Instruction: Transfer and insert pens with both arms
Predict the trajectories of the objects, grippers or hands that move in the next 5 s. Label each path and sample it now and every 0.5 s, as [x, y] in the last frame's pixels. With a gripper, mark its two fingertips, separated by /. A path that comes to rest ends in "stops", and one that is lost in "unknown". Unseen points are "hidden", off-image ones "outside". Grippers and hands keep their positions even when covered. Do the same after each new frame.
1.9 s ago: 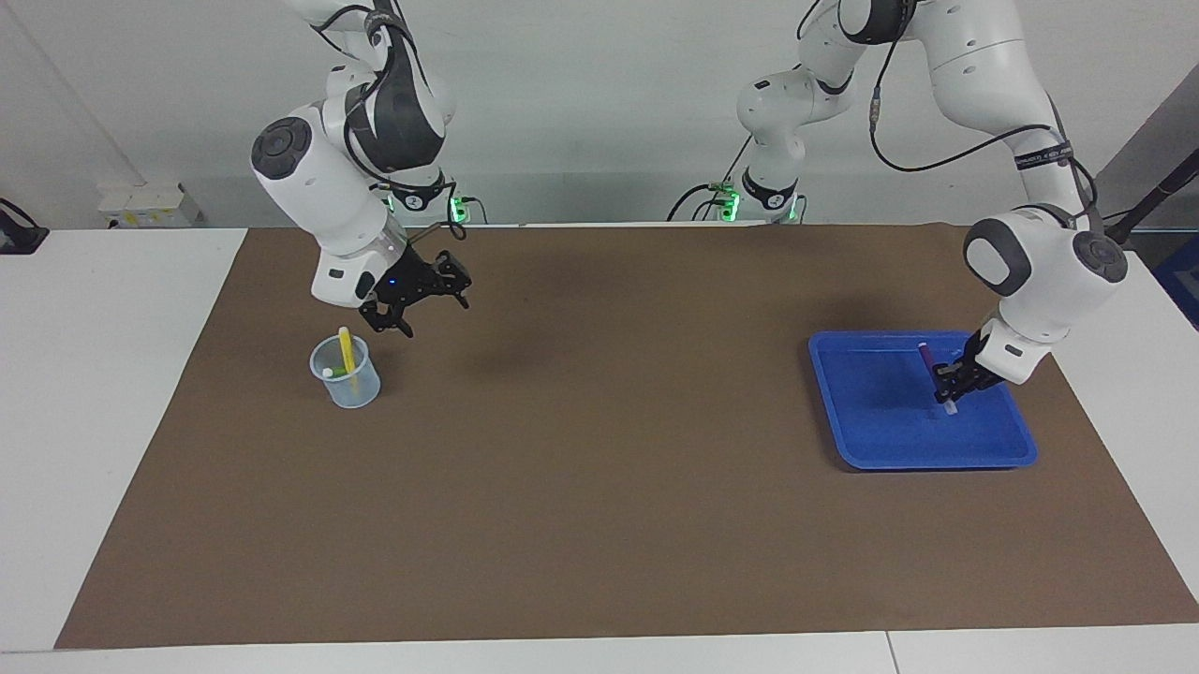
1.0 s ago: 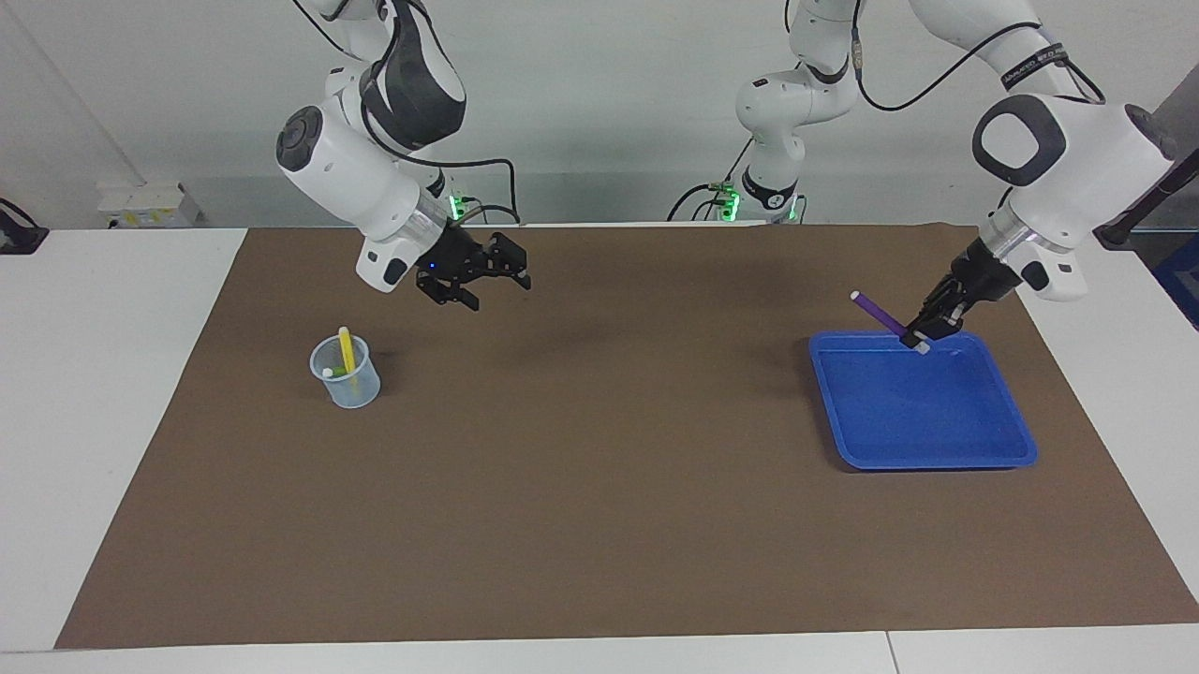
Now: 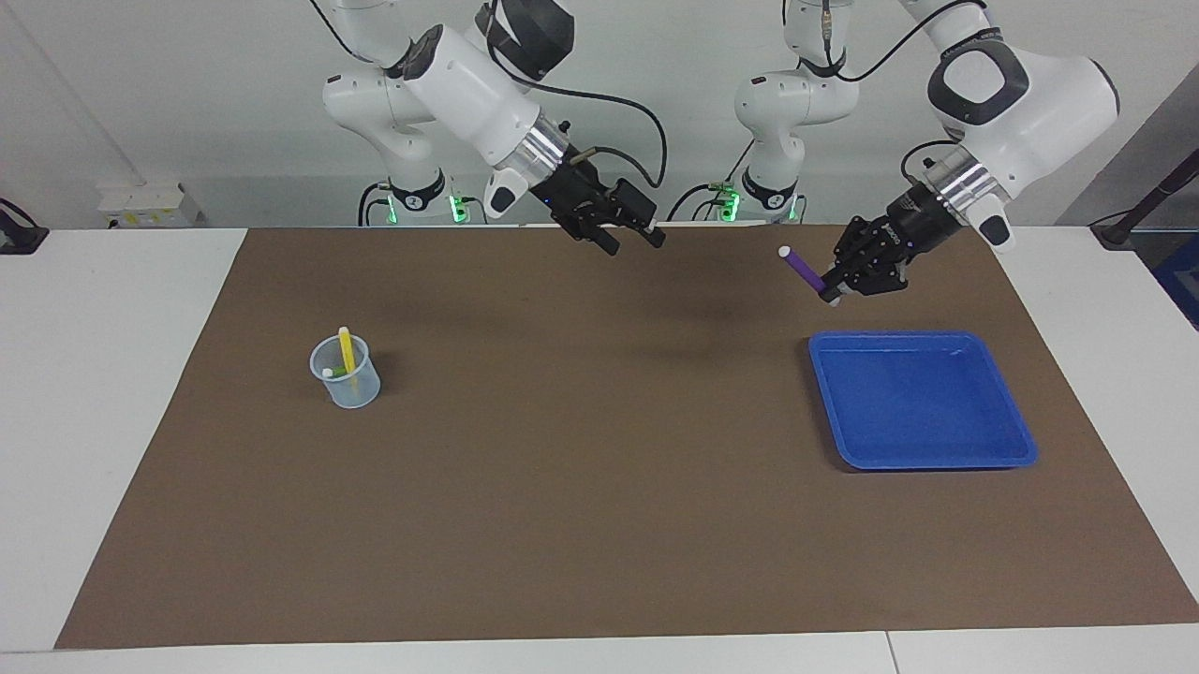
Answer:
purple pen: [809, 275] [768, 267] [764, 263] [762, 258] [761, 257] [761, 256] [760, 255] [760, 257] [745, 263] [693, 278] [562, 288]
robot's left gripper: [827, 299]/[823, 291] [781, 287]/[777, 280] [779, 281]/[774, 273] [777, 276]/[772, 268] [775, 273]/[771, 266] [776, 271]/[771, 264] [778, 271]/[773, 264] [784, 277]/[771, 257] [800, 280]/[772, 240] [830, 271]/[819, 241] [844, 254]/[868, 237]
robot's right gripper: [617, 252]/[659, 244] [672, 232]/[713, 217] [704, 235]/[745, 217] [725, 245]/[761, 229] [737, 254]/[762, 243] [743, 255]/[760, 248] [744, 260]/[753, 256] [744, 261]/[753, 257] [742, 264]/[752, 260] [702, 287]/[713, 281] [573, 309]/[585, 304]

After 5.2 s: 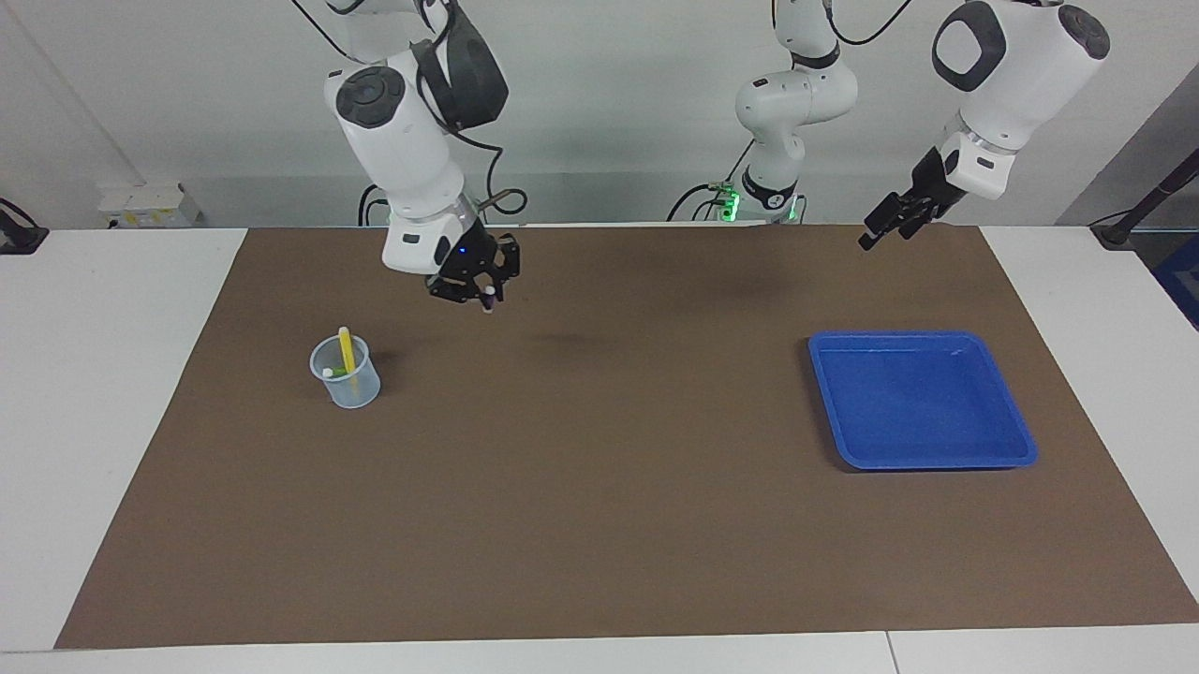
purple pen: [482, 286] [376, 315] [341, 337] [347, 348] [348, 351] [348, 366] stops
robot's left gripper: [867, 246]/[904, 235] [915, 244]/[963, 235] [932, 251]/[984, 241] [906, 259]/[962, 252] [900, 277]/[957, 272] [909, 269]/[972, 265] [899, 269]/[962, 265] [904, 269]/[967, 265] [899, 262]/[960, 257] stops
robot's right gripper: [484, 306]/[496, 300] [385, 324]/[396, 315] [348, 337]/[358, 329] [357, 349]/[367, 341] [356, 346]/[366, 337] [340, 353]/[376, 321] [333, 353]/[378, 315] [341, 327]/[391, 291] [341, 297]/[399, 266] [338, 291]/[398, 263] [316, 297]/[380, 269]

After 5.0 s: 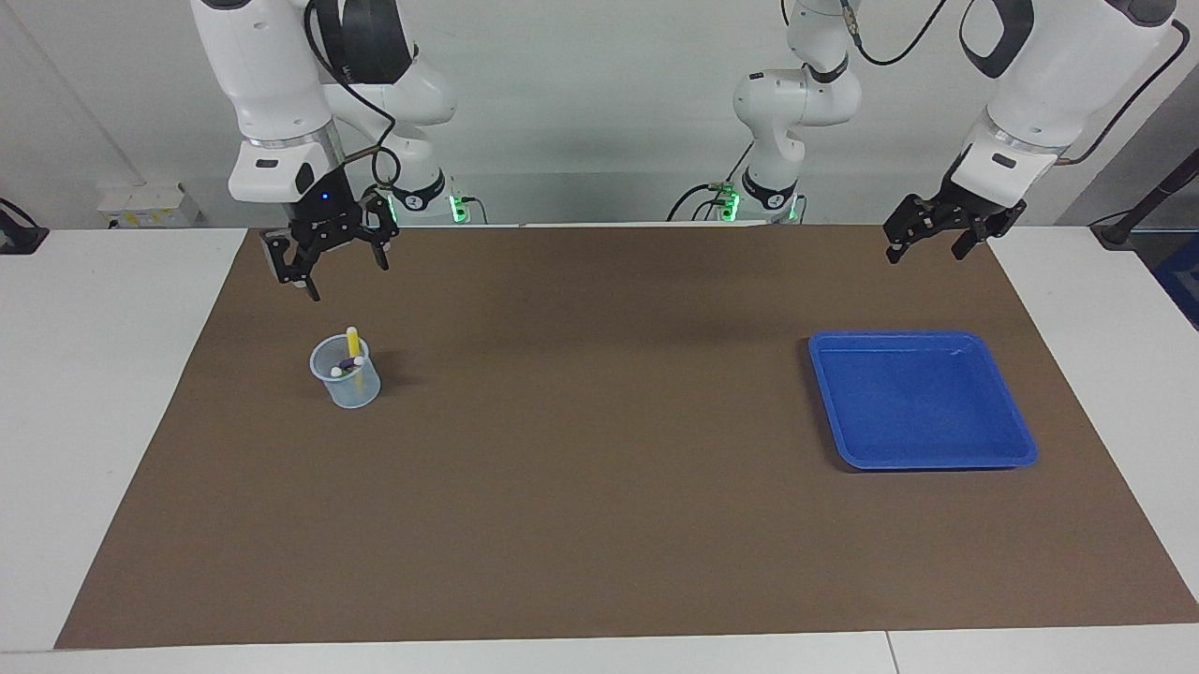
robot's right gripper: [317, 296]/[380, 269] [306, 299]/[371, 272] [302, 307]/[367, 280] [294, 304]/[358, 276] [299, 304]/[363, 276] [302, 304]/[366, 275] [305, 300]/[369, 273] [282, 292]/[350, 273] [265, 292]/[336, 278] [299, 277]/[364, 274] [295, 273]/[359, 271]

